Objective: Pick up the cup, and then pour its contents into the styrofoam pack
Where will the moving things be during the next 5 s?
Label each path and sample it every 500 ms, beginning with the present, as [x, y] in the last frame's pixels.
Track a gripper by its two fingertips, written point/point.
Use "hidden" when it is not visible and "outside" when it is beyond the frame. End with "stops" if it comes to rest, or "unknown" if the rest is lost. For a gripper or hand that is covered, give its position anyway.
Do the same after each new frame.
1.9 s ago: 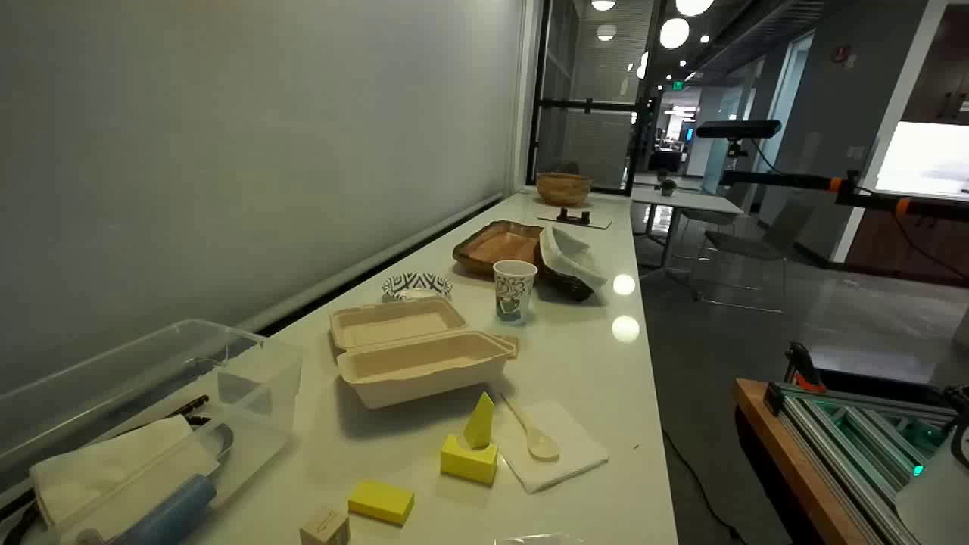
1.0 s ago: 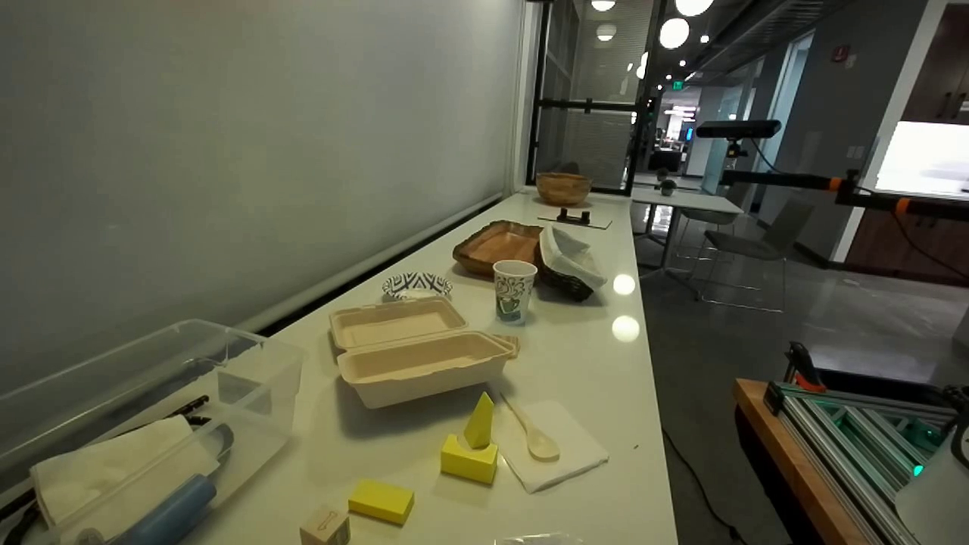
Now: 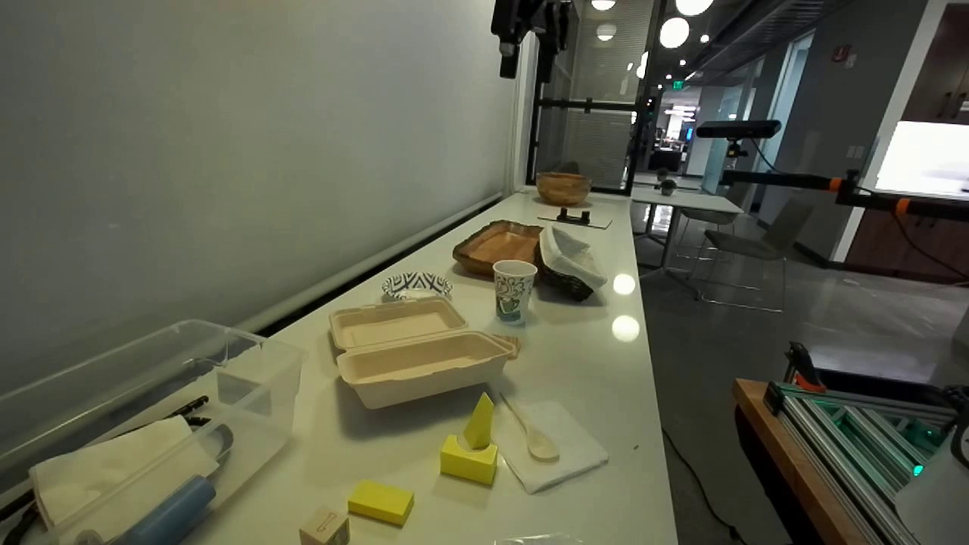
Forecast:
patterned paper cup: [513, 291] [513, 291] [513, 291] [513, 291] [513, 291] [513, 291] [513, 291] [513, 291] [515, 291] [518, 281] [500, 276]
gripper: [542, 82]/[510, 79] [535, 85]/[502, 84] [531, 133]/[489, 129] [548, 184]/[504, 181] [548, 191]/[504, 188] [544, 239]/[501, 233] [531, 261]/[489, 253] [526, 270]/[486, 261] [511, 274]/[494, 270] [506, 266]/[504, 266] [487, 248]/[485, 247]

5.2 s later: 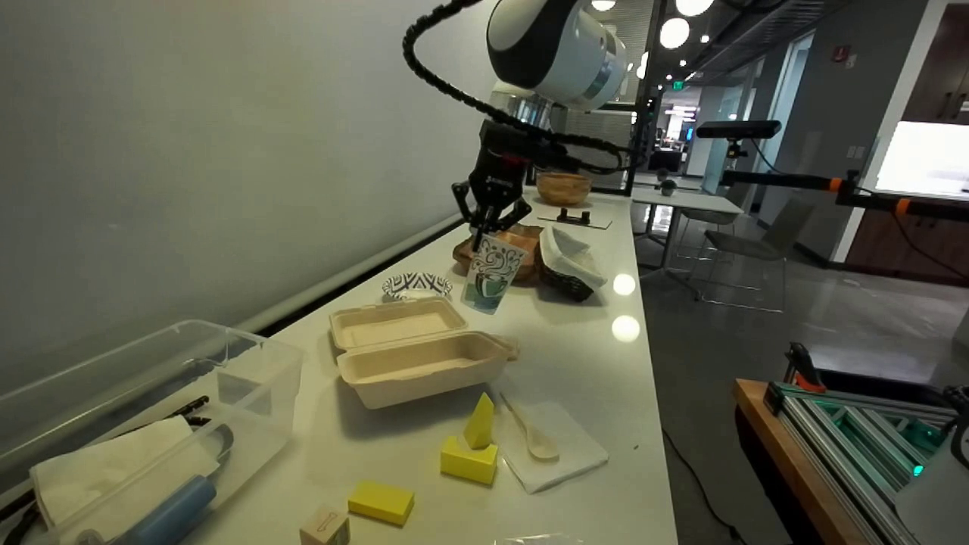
patterned paper cup: [492, 274] [495, 275] [439, 278] [378, 282] [344, 267] [344, 247] [355, 238] [366, 230] [377, 217] [381, 249] [378, 275]
dark brown beans: hidden hidden hidden hidden hidden hidden hidden hidden [419, 265] [435, 341] [436, 363]
gripper: [479, 251]/[476, 251] [478, 253]/[476, 253] [452, 268]/[450, 267] [378, 272]/[376, 271] [344, 238]/[343, 236] [358, 215]/[357, 212] [385, 206]/[384, 203] [385, 209]/[384, 206] [392, 195]/[392, 192] [398, 229]/[398, 227] [395, 262]/[394, 259]

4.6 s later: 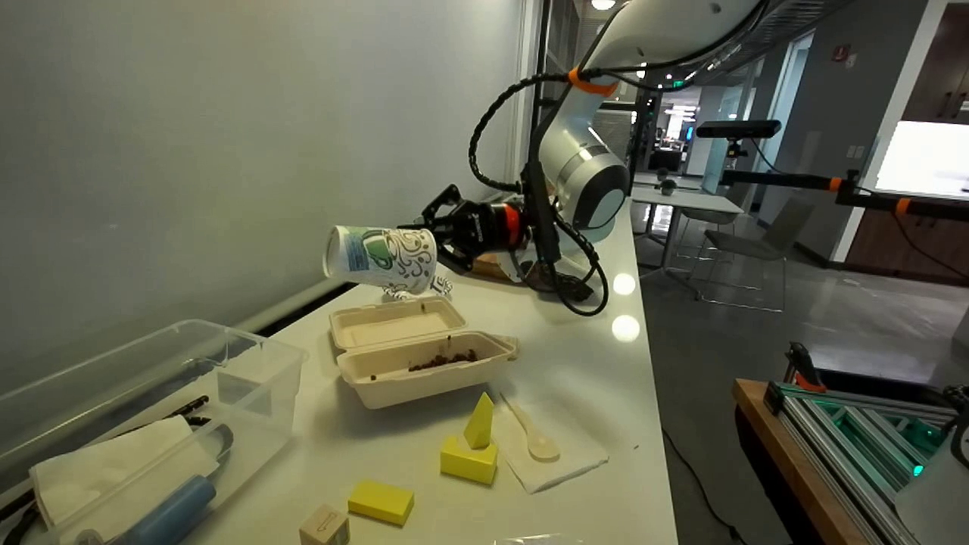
patterned paper cup: [381, 259] [377, 279] [371, 265] [364, 249] [363, 251] [360, 244] [357, 232] [357, 196] [356, 186] [350, 185] [346, 161]
gripper: [398, 240]/[398, 238] [394, 262]/[393, 259] [392, 254]/[391, 252] [383, 237]/[383, 234] [382, 239]/[382, 236] [378, 238]/[378, 235] [377, 227]/[377, 225] [376, 193]/[376, 191] [375, 188]/[375, 186] [373, 195]/[373, 193] [355, 145]/[354, 143]

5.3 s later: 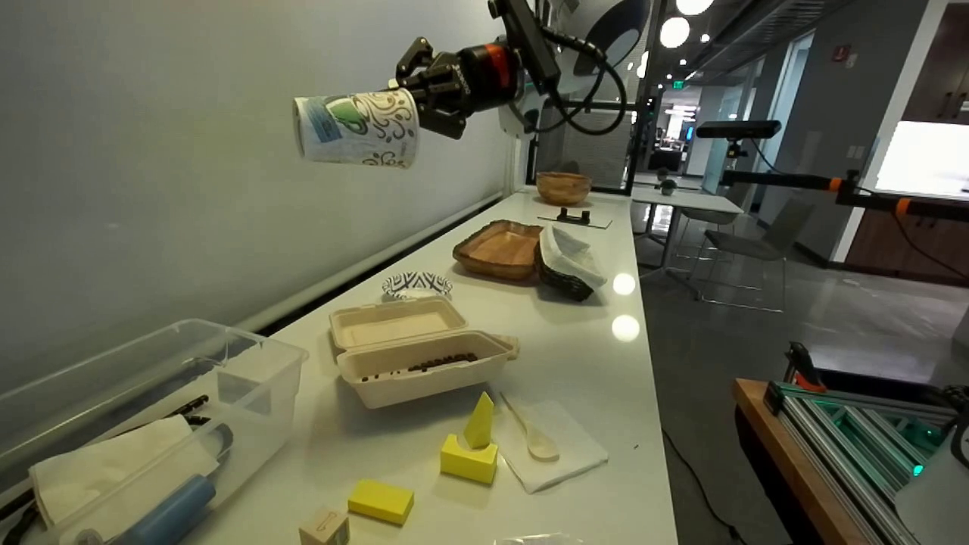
patterned paper cup: [359, 129] [377, 136] [396, 160] [390, 220] [370, 262] [365, 277] [371, 271] [352, 287] [320, 313] [302, 321] [304, 334]
gripper: [372, 111]/[370, 108] [395, 119]/[393, 116] [401, 134]/[399, 132] [385, 191]/[383, 189] [353, 256]/[350, 255] [346, 254]/[344, 253] [363, 243]/[360, 243] [338, 271]/[336, 272] [309, 303]/[309, 303] [300, 307]/[299, 308] [305, 314]/[305, 316]

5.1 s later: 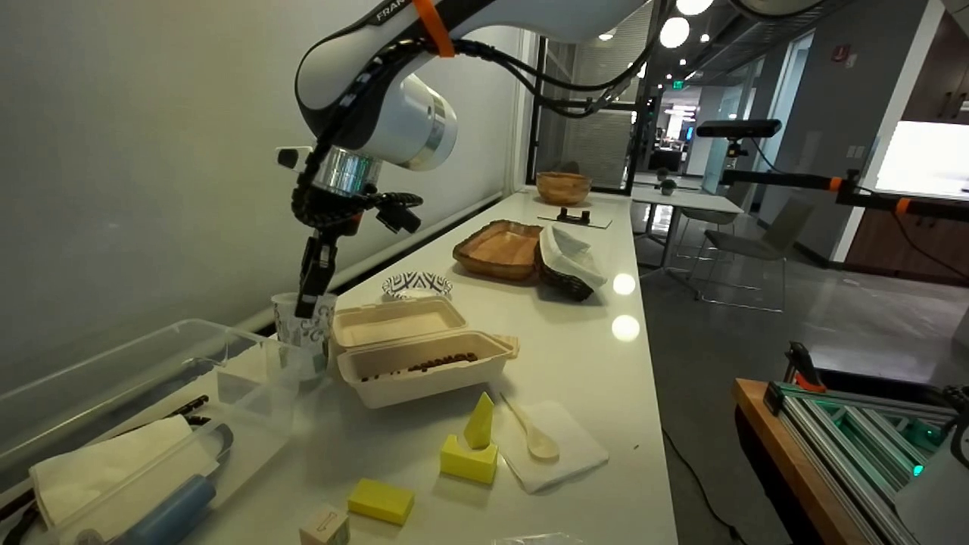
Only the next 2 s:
gripper: [305, 314]/[306, 317] [274, 274]/[269, 290] [315, 149]/[283, 154] [413, 93]/[382, 91] [415, 100]/[384, 99]

